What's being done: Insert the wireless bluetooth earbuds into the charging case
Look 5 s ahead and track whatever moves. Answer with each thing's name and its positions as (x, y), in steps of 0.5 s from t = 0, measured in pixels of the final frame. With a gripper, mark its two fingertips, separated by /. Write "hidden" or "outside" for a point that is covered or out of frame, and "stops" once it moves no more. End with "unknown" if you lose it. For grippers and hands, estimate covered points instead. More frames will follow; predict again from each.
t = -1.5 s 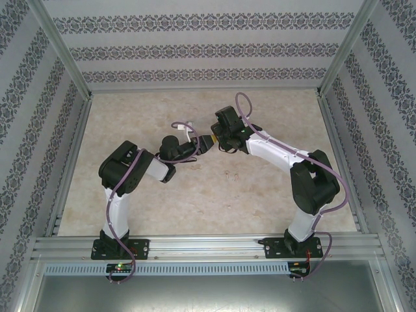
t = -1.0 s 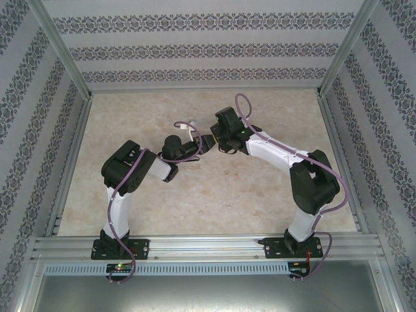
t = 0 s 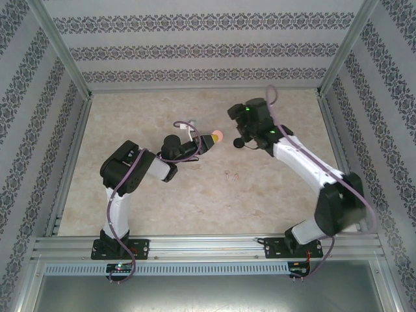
robot's left gripper: (215, 137)/(216, 137) (213, 129)/(214, 130) (215, 134)/(215, 135) (214, 133)/(214, 133) (214, 132)/(214, 133) (214, 132)/(214, 133) (214, 133)/(214, 133) (213, 132)/(214, 133) (210, 127)/(217, 131) (210, 126)/(215, 133) (210, 139)/(214, 143)
robot's right gripper: (232, 113)/(240, 128) (230, 131)/(243, 136) (219, 136)/(229, 138) (226, 133)/(234, 135) (227, 132)/(233, 133) (219, 133)/(223, 134) (218, 133)/(221, 133) (218, 133)/(218, 133) (224, 133)/(224, 133) (226, 137)/(227, 137) (218, 141)/(218, 141)

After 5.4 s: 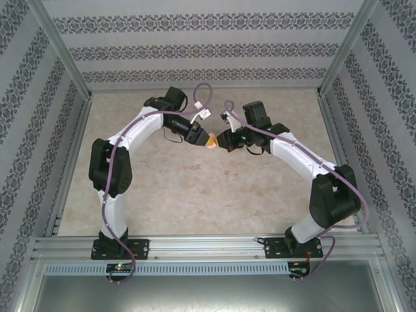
pink charging case: (211, 142) (211, 144) (212, 144) (213, 140) (214, 135) (214, 132) (214, 131) (214, 131) (214, 131) (215, 130) (218, 130)
robot's left gripper: (210, 141)/(212, 144) (210, 144)/(212, 147) (210, 145)/(211, 147) (210, 147)/(210, 147) (211, 143)/(211, 143) (212, 137)/(212, 137) (212, 136)/(212, 137) (212, 136)/(212, 137) (212, 136)/(212, 137) (212, 135)/(213, 137) (213, 128)/(214, 132)
robot's right gripper: (216, 141)/(216, 141) (216, 144)/(216, 144) (216, 144)/(216, 144) (217, 142)/(220, 140) (227, 130)/(238, 126) (223, 132)/(232, 130) (220, 131)/(225, 129) (219, 130)/(221, 129) (220, 130)/(220, 130) stops

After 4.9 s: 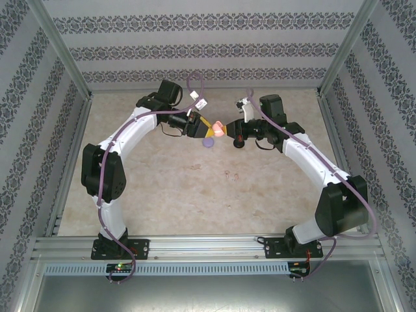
pink charging case: (218, 129) (216, 133) (215, 133) (214, 133) (212, 132) (207, 124) (202, 116) (196, 112) (190, 109) (186, 106) (185, 105)
robot's left gripper: (213, 130)/(214, 134) (213, 130)/(213, 134) (212, 135)/(213, 139) (211, 135)/(213, 138) (212, 136)/(212, 138) (212, 139)/(212, 140) (201, 119)/(203, 121) (193, 114)/(195, 116) (189, 109)/(192, 111) (186, 109)/(189, 111) (185, 108)/(188, 110)
robot's right gripper: (224, 129)/(224, 129) (221, 133)/(221, 133) (221, 133)/(221, 133) (219, 133)/(219, 133) (219, 133)/(219, 133) (216, 131)/(225, 127) (232, 142)/(246, 141) (222, 167)/(234, 167) (222, 168)/(231, 168) (223, 171)/(230, 171) (224, 172)/(230, 172)

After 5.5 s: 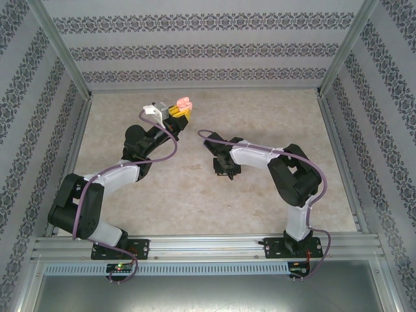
pink charging case: (185, 105) (187, 106) (191, 109) (202, 115) (208, 117) stops
robot's left gripper: (185, 108)/(188, 110) (186, 109)/(189, 111) (190, 112)/(193, 115) (203, 118)/(205, 122) (208, 121)/(210, 124) stops
robot's right gripper: (224, 172)/(229, 172) (227, 172)/(230, 172) (232, 147)/(235, 148) (233, 112)/(236, 112) (221, 108)/(223, 108) (213, 109)/(215, 109) (210, 111)/(212, 110) (210, 113)/(212, 113) (208, 115)/(209, 115) (205, 118)/(217, 115) (234, 114)/(248, 116)

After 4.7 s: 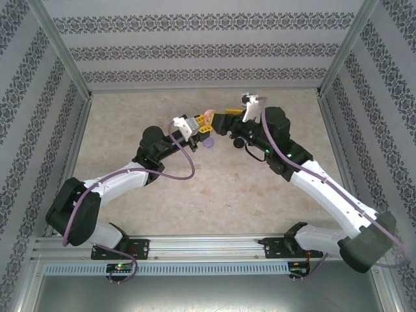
pink charging case: (210, 117) (209, 116) (217, 125) (219, 125) (220, 125) (220, 125) (219, 124) (218, 122) stops
pink earbud: hidden (212, 116) (218, 123) hidden hidden hidden hidden hidden (218, 118) stops
robot's left gripper: (211, 120)/(213, 124) (208, 118)/(211, 122) (217, 127)/(219, 131) (221, 129)/(222, 133) (221, 129)/(222, 133) (221, 128)/(222, 132) (220, 128)/(222, 132) (219, 126)/(221, 129) (217, 122)/(219, 126) stops
robot's right gripper: (212, 114)/(225, 112) (236, 124)/(251, 126) (223, 122)/(233, 118) (217, 127)/(223, 124) (217, 127)/(221, 125) (217, 128)/(222, 126) (216, 127)/(219, 125) (217, 123)/(219, 123) (223, 113)/(224, 113) (224, 113)/(224, 113) (221, 117)/(222, 117)

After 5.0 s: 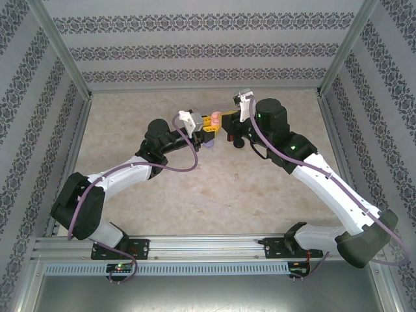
pink charging case: (217, 119) (217, 119) (216, 119) (212, 119) (208, 118) (205, 118) (204, 117) (204, 117) (204, 117) (204, 118) (214, 124)
pink earbud: (218, 118) (218, 118) hidden (212, 118) (208, 117) (204, 117) (204, 117) (203, 116) (203, 116) (203, 117) (214, 123)
robot's left gripper: (217, 122)/(219, 126) (217, 122)/(219, 126) (216, 122)/(218, 126) (210, 122)/(212, 125) (205, 119)/(208, 122) (204, 120)/(207, 124) (204, 120)/(206, 123) (204, 120)/(206, 123) (204, 120)/(206, 123) (204, 121)/(206, 124) (213, 127)/(215, 131)
robot's right gripper: (221, 117)/(222, 117) (220, 118)/(220, 118) (221, 115)/(237, 113) (240, 131)/(256, 135) (235, 170)/(249, 171) (234, 175)/(244, 175) (233, 176)/(241, 176) (234, 175)/(239, 175) (235, 172)/(238, 172) (238, 131)/(241, 132) (229, 109)/(232, 108)

